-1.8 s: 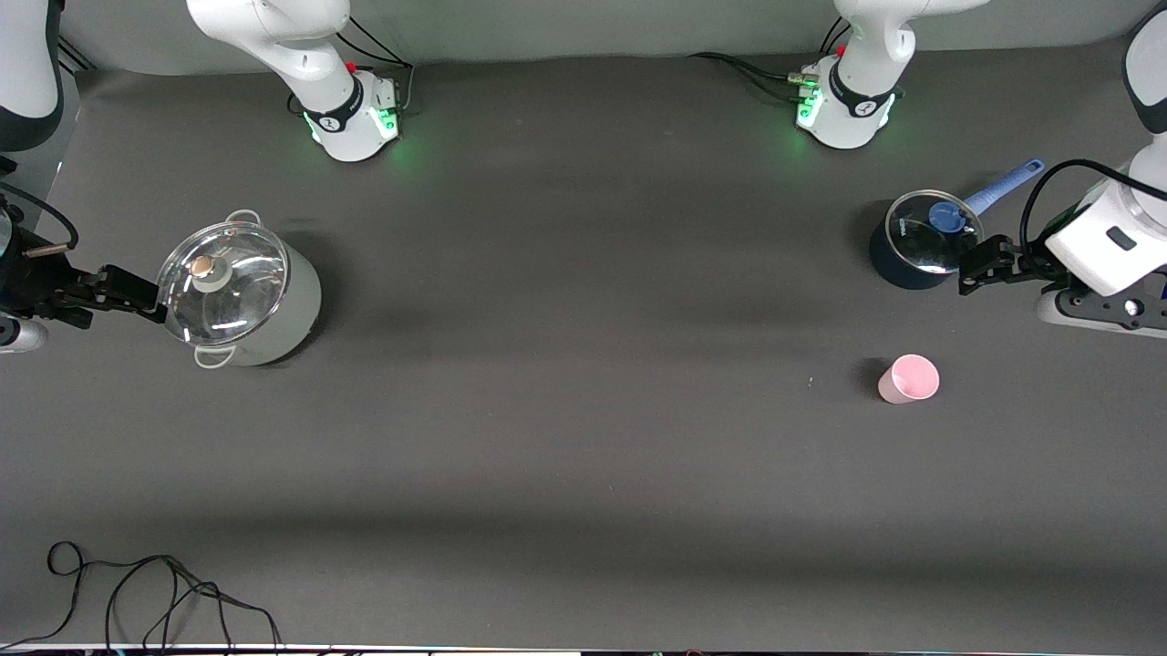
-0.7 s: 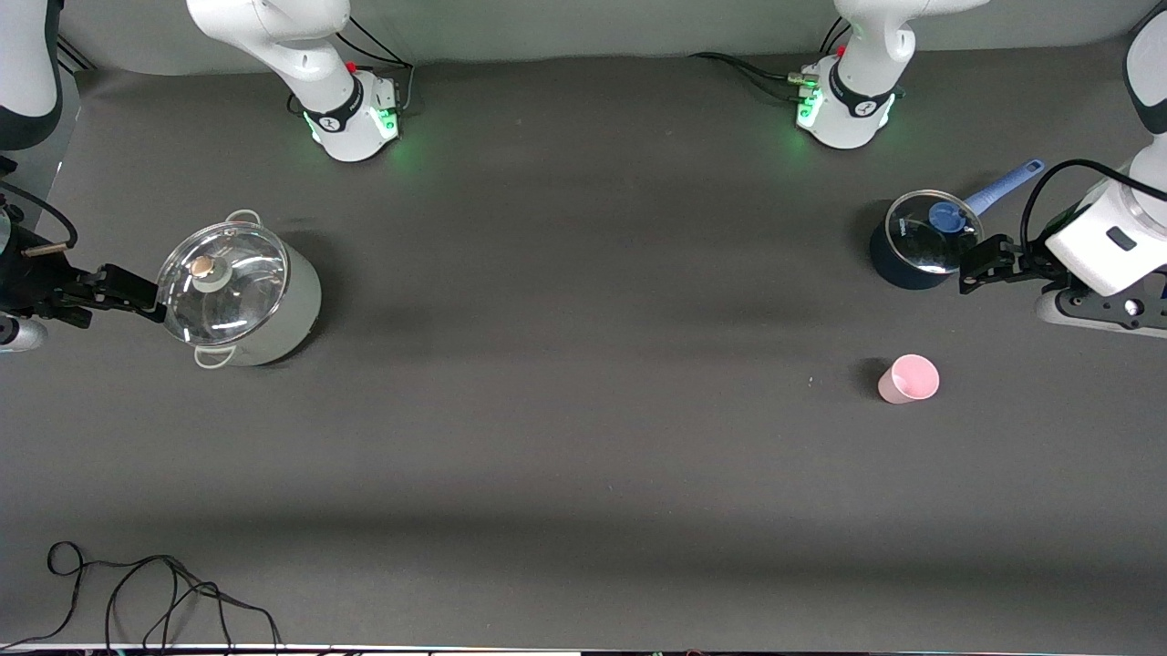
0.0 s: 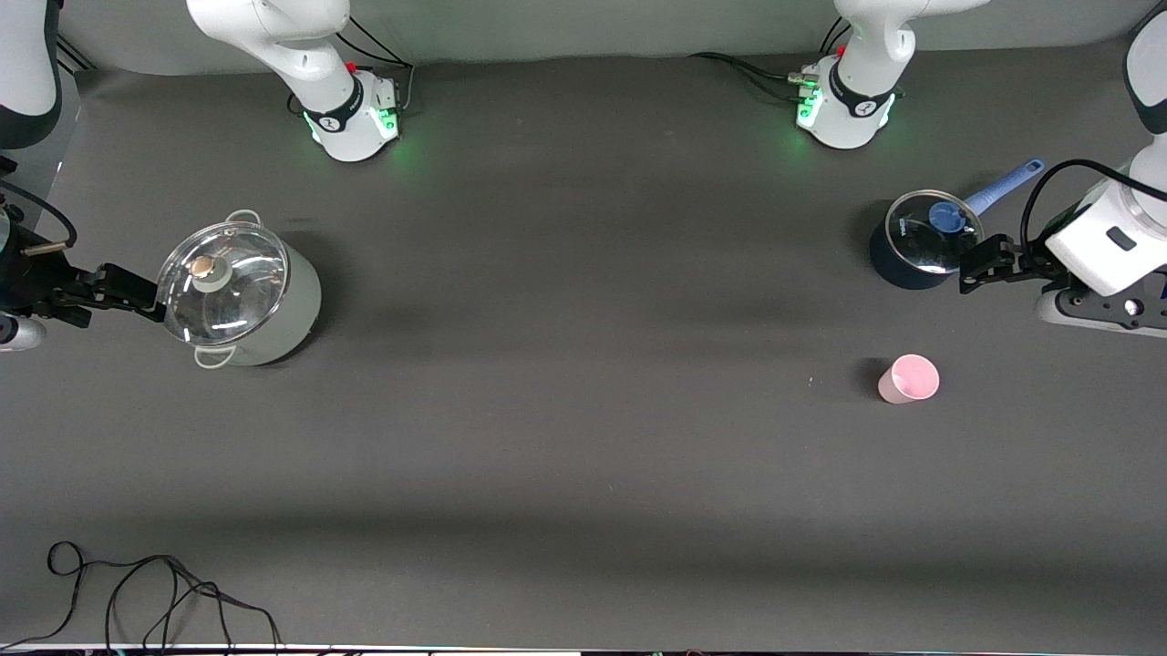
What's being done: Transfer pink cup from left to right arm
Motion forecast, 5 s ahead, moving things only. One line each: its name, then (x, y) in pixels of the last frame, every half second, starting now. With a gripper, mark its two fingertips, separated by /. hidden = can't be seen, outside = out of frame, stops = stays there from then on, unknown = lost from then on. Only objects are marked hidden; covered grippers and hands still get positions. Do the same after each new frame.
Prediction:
robot's left gripper: (964, 287)/(1041, 297) (965, 287)/(1041, 297) (965, 287)/(1041, 297) (965, 287)/(1041, 297) (965, 287)/(1041, 297) (996, 282)/(1072, 302) (1048, 282)/(1121, 315) (1109, 305)/(1159, 348) (1075, 324)/(1102, 376) (979, 350)/(996, 399) (920, 356)/(934, 401)

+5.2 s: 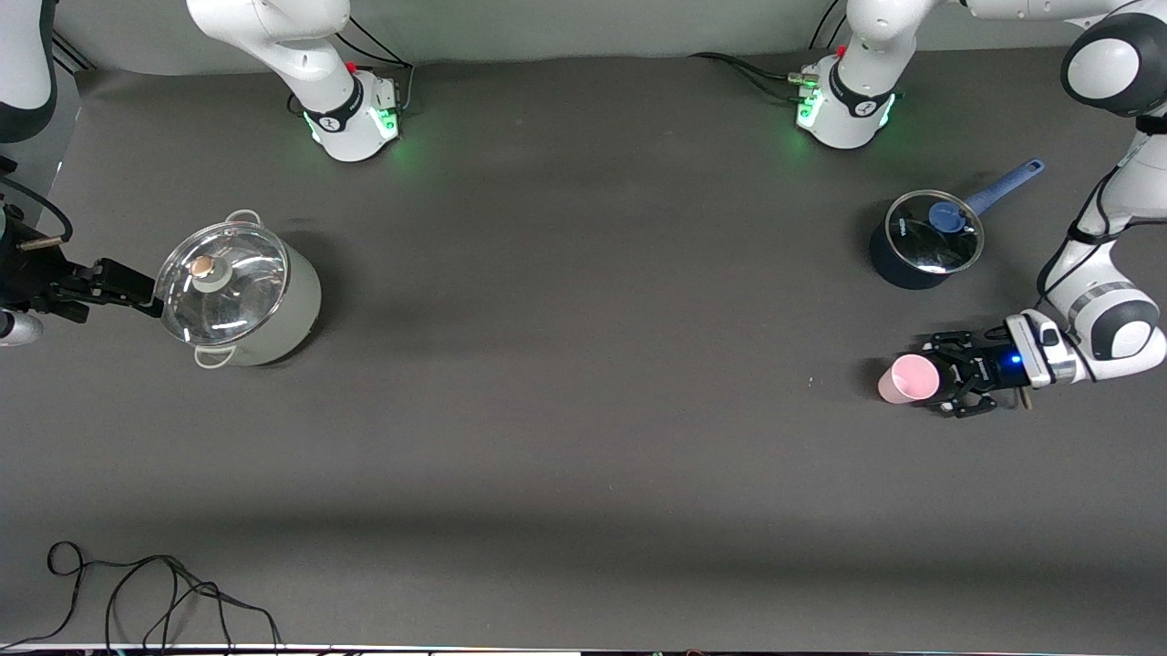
pink cup: (908, 379) (879, 394) (849, 409) (805, 432) (700, 476) (595, 483) (493, 419) (465, 388) (457, 378) stops
robot's left gripper: (911, 358)/(925, 403) (885, 365)/(900, 410) (866, 382)/(876, 414) (771, 422)/(782, 458) (672, 481)/(689, 522) (559, 478)/(584, 521) (459, 417)/(489, 458) (432, 388)/(462, 429) (430, 386)/(460, 425) stops
robot's right gripper: (89, 316)/(158, 311) (89, 316)/(158, 311) (88, 316)/(157, 311) (87, 315)/(156, 310) (98, 295)/(157, 309) (115, 239)/(147, 283) (206, 245)/(235, 297) (289, 280)/(314, 339) (350, 250)/(383, 305) (368, 287)/(398, 342) (402, 320)/(434, 374)

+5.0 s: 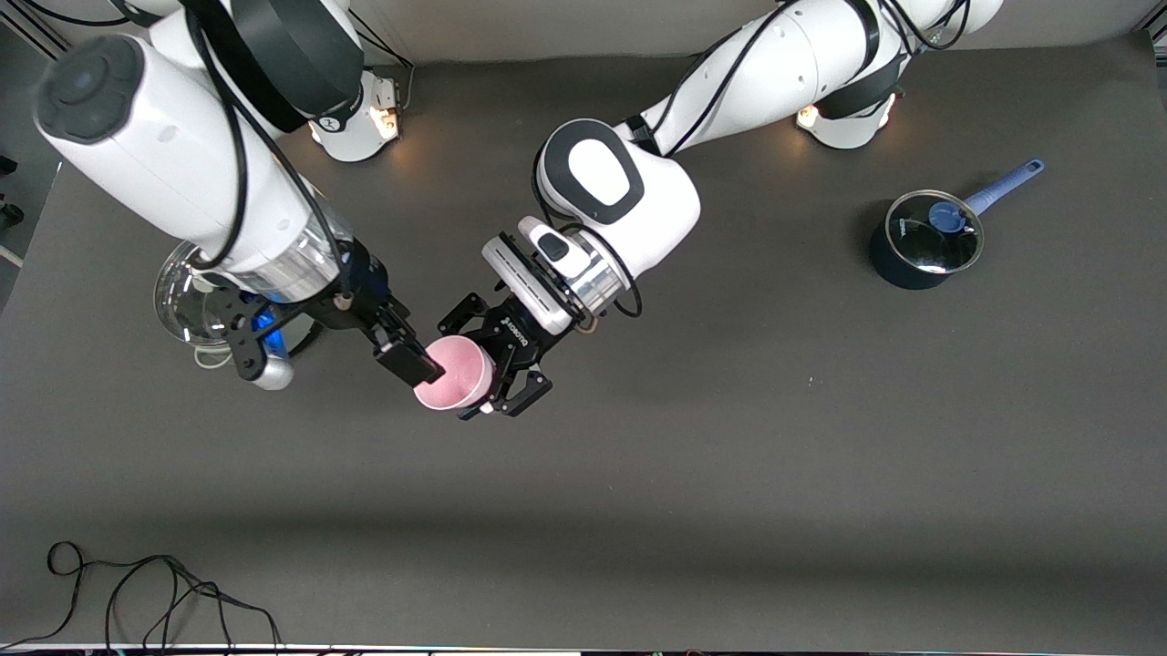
pink cup: (454, 374) (457, 375) (458, 375) (458, 375) (456, 375) (454, 375) (380, 411) (241, 440) (122, 441) (89, 422) (126, 410)
robot's left gripper: (426, 381)/(456, 421) (431, 383)/(462, 423) (430, 383)/(461, 422) (430, 383)/(462, 422) (428, 381)/(459, 420) (432, 376)/(476, 431) (454, 398)/(497, 458) (589, 440)/(627, 509) (760, 406)/(778, 474) (910, 348)/(913, 411) (1041, 293)/(1073, 356)
robot's right gripper: (403, 320)/(435, 374) (413, 320)/(446, 372) (426, 325)/(457, 372) (439, 343)/(451, 362) (440, 354)/(443, 358) (437, 357)/(438, 359) (392, 393)/(393, 395) (214, 428)/(216, 430) (94, 437)/(96, 439) (48, 413)/(51, 413) (100, 418)/(103, 418)

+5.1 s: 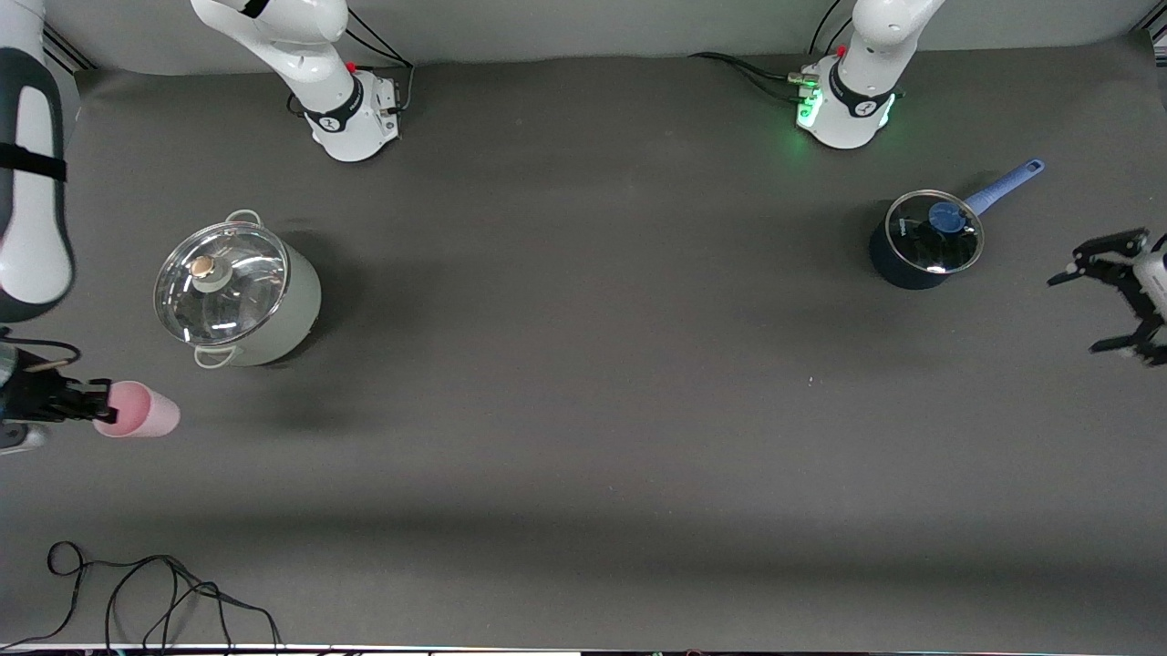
pink cup: (137, 410) (198, 434) (233, 448) stops
robot's left gripper: (1052, 284)/(1091, 345) (1040, 253)/(1107, 284) (1021, 263)/(1093, 277) (981, 262)/(1054, 269) (976, 259)/(1050, 266) (982, 261)/(1059, 266) (1004, 266)/(1083, 281) (979, 266)/(1059, 279) (966, 269)/(1043, 281) (960, 272)/(1037, 284) (958, 273)/(1033, 285)
robot's right gripper: (111, 418)/(114, 418) (186, 445)/(188, 444) (214, 456)/(216, 456) (220, 460)/(222, 460) (215, 461)/(228, 459) (192, 461)/(236, 454) (183, 457)/(231, 448) (123, 404)/(176, 390) (85, 344)/(146, 334) (98, 313)/(162, 307) (107, 298)/(173, 296)

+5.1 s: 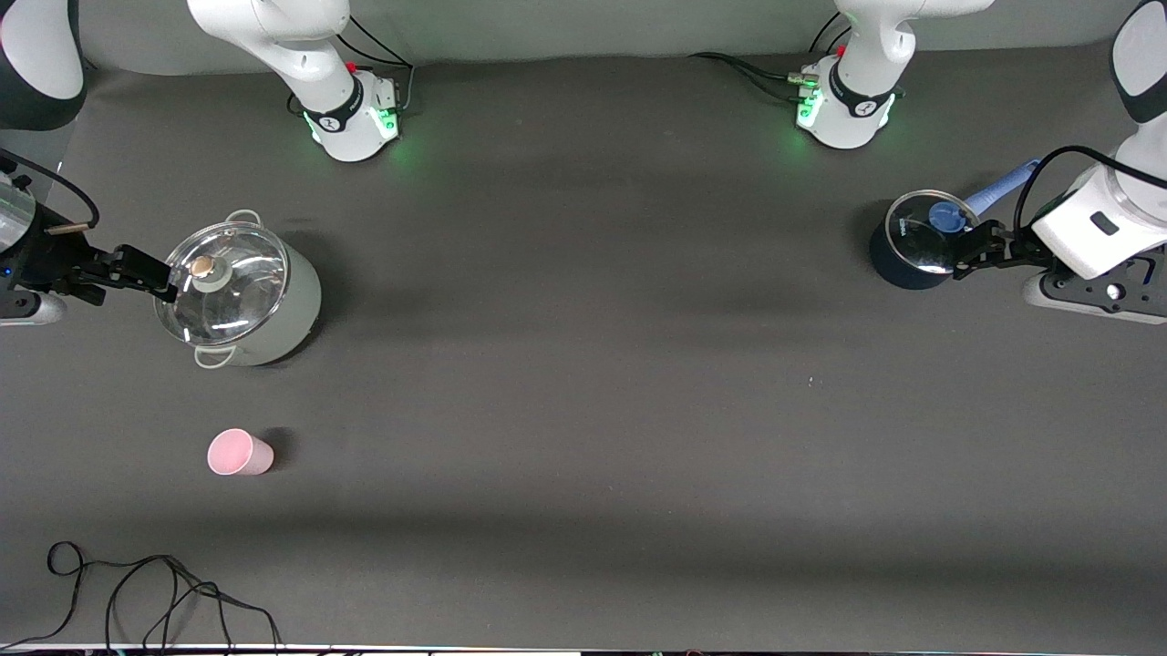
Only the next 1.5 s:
robot's right gripper: (106, 299)/(171, 296) (81, 310)/(150, 308) stops

